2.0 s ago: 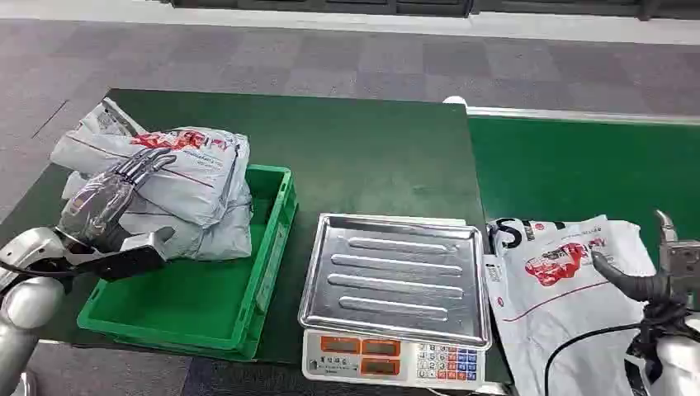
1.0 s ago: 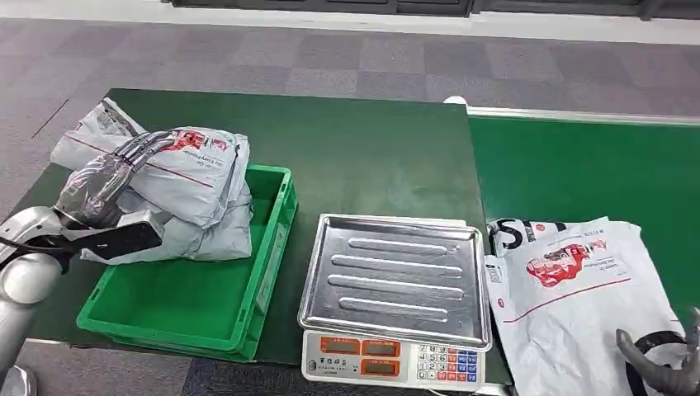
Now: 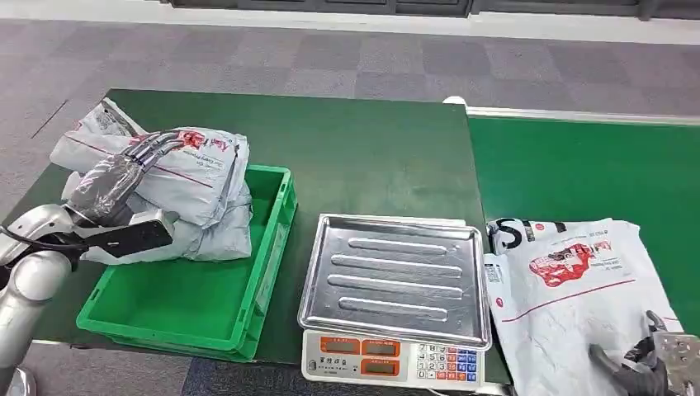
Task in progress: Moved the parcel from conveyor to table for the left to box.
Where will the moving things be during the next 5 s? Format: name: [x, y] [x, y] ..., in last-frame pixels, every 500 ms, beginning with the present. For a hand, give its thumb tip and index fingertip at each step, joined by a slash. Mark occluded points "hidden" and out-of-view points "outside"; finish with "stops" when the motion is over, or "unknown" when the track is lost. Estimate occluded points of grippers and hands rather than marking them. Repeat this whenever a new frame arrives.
white plastic parcel with red and black print: [584, 317] [584, 317] [586, 317] [588, 319] [591, 323] [590, 322] [585, 300] [572, 212] [566, 190] [561, 179] [541, 134]
white plastic parcel with red and black print: [577, 290] [577, 290] [577, 290] [578, 290] [580, 290] [579, 289] [577, 277] [578, 230] [581, 219] stops
left robot hand: [176, 216]/[184, 143] [178, 217]/[185, 144] [174, 221]/[184, 147] [172, 227]/[180, 154] [172, 225]/[180, 152] [174, 225]/[182, 152] [177, 228]/[186, 155] [184, 222]/[194, 148] [184, 225]/[197, 150] [186, 223]/[198, 148] [192, 212]/[202, 139]
right robot hand: [592, 348]/[649, 313] [588, 346]/[644, 312] [584, 345]/[635, 312] [589, 340]/[625, 316] [603, 336]/[626, 322] [603, 334]/[625, 321] [602, 309]/[626, 297] [604, 214]/[631, 199] [599, 190]/[625, 172] [595, 178]/[622, 160] [578, 130]/[606, 107]

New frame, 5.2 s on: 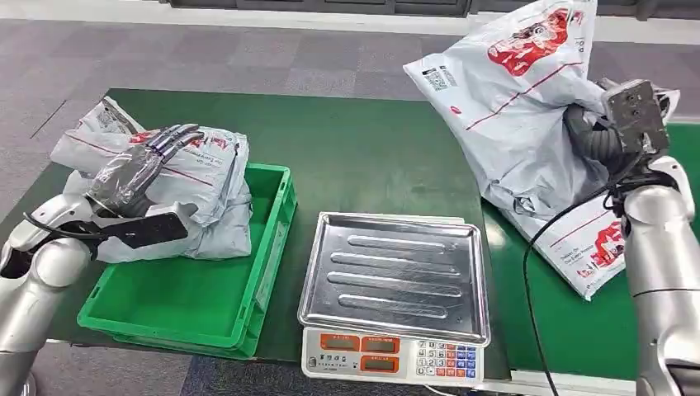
white plastic parcel with red and black print: [534, 116] [521, 110] [486, 131] [442, 164] [424, 176] [401, 196] [375, 222] [372, 234] [383, 257] [383, 261] [382, 267]
left robot hand: [195, 208]/[203, 136] [197, 203]/[204, 129] [199, 205]/[207, 131] [200, 208]/[208, 136] [199, 211]/[209, 139] [201, 213]/[212, 142] [205, 216]/[218, 147] [203, 206]/[219, 140] stops
right robot hand: [571, 110]/[600, 86] [558, 107]/[586, 82] [523, 128]/[545, 102] [481, 157]/[495, 131] [463, 166]/[475, 140] [439, 181]/[449, 155] [411, 201]/[418, 175] [408, 211]/[412, 185] [418, 234]/[420, 208] [417, 237]/[419, 210] [414, 243]/[408, 207]

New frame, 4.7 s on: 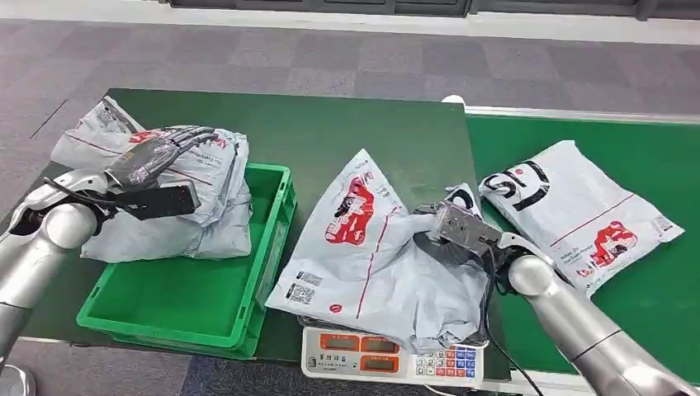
left robot hand: [200, 200]/[218, 136] [198, 201]/[215, 137] [200, 208]/[219, 142] [201, 213]/[220, 147] [203, 214]/[223, 148] [208, 220]/[228, 153] [218, 233]/[238, 165] [243, 215]/[267, 146] [279, 202]/[305, 130] [307, 204]/[337, 133] [319, 211]/[352, 144]
right robot hand: [417, 237]/[418, 210] [412, 247]/[401, 205] [410, 256]/[402, 194] [410, 253]/[404, 183] [417, 236]/[417, 163] [444, 208]/[458, 135] [499, 172]/[533, 104] [536, 171]/[583, 111] [547, 177]/[600, 121] [535, 183]/[585, 127] [525, 183]/[573, 129]

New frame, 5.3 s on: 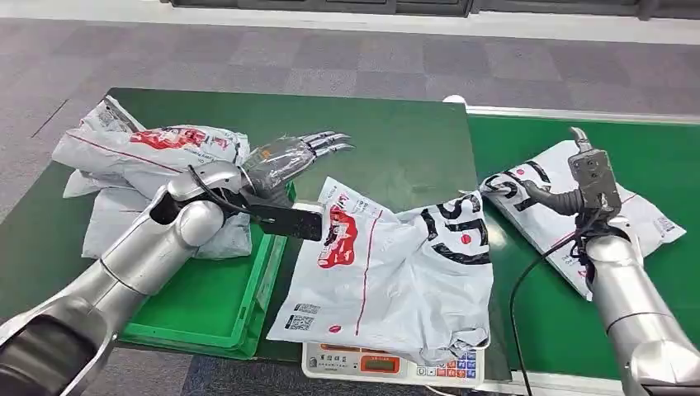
left robot hand: [320, 213]/[353, 147] [348, 237]/[385, 173] [376, 261]/[417, 199] [386, 271]/[428, 211] [394, 280]/[436, 221] [416, 323]/[462, 269] [408, 327]/[460, 282] [413, 324]/[465, 282] [414, 320]/[456, 288] [414, 313]/[438, 296] [411, 307]/[432, 293]
right robot hand: [524, 183]/[572, 129] [553, 177]/[611, 130] [583, 172]/[650, 130] [586, 172]/[655, 132] [584, 175]/[654, 136] [594, 187]/[666, 149] [595, 195]/[666, 158] [599, 196]/[671, 160] [599, 197]/[672, 161] [597, 186]/[669, 149] [592, 183]/[662, 146]

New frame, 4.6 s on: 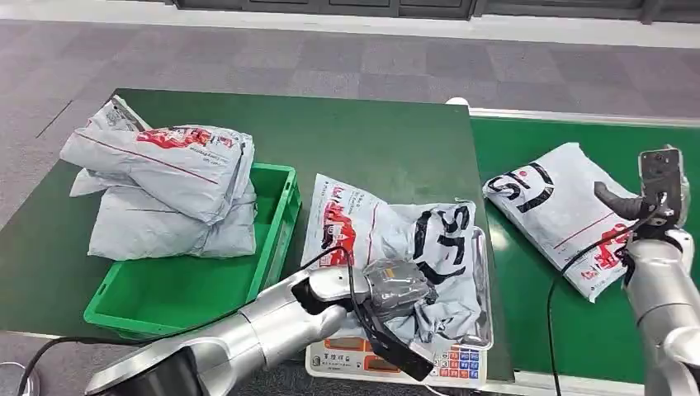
white plastic parcel with red and black print: [388, 266] [382, 261] [381, 237] [382, 231] [383, 225] [385, 218] [374, 171] [341, 144] [286, 127] [226, 115] [156, 123]
left robot hand: [413, 312]/[434, 298] [410, 305]/[431, 292] [415, 263]/[432, 247] [417, 254]/[436, 238] [419, 248]/[438, 232] [422, 241]/[441, 224] [416, 196]/[432, 179] [392, 175]/[407, 156] [341, 153]/[355, 134] [285, 134]/[299, 115] [220, 133]/[232, 114]
right robot hand: [596, 184]/[668, 147] [591, 183]/[661, 145] [587, 186]/[657, 148] [587, 186]/[657, 148] [587, 186]/[657, 148] [587, 186]/[657, 148] [588, 184]/[657, 145] [590, 173]/[657, 135] [586, 172]/[653, 132] [586, 177]/[653, 136] [600, 205]/[668, 168]

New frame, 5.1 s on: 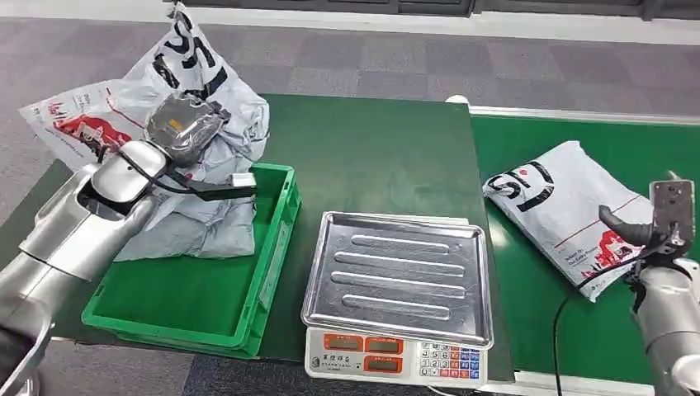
white plastic parcel with red and black print: [151, 128] [145, 141] [150, 154] [140, 164] [130, 173] [123, 182] [120, 191] [123, 198] [137, 202] [144, 211] [146, 215]
left robot hand: [215, 137]/[227, 117] [209, 151]/[222, 133] [203, 165]/[218, 148] [195, 177]/[209, 158] [187, 188]/[201, 168] [181, 198]/[195, 177] [180, 205]/[193, 184] [182, 210]/[195, 187] [190, 210]/[201, 186] [197, 215]/[215, 169] [199, 212]/[220, 151]
right robot hand: [602, 208]/[670, 172] [608, 212]/[677, 178] [611, 212]/[680, 177] [619, 218]/[687, 186] [626, 224]/[695, 194] [631, 226]/[698, 198] [632, 223]/[698, 195] [632, 220]/[698, 192] [630, 216]/[698, 188] [626, 217]/[698, 187] [621, 221]/[695, 190]

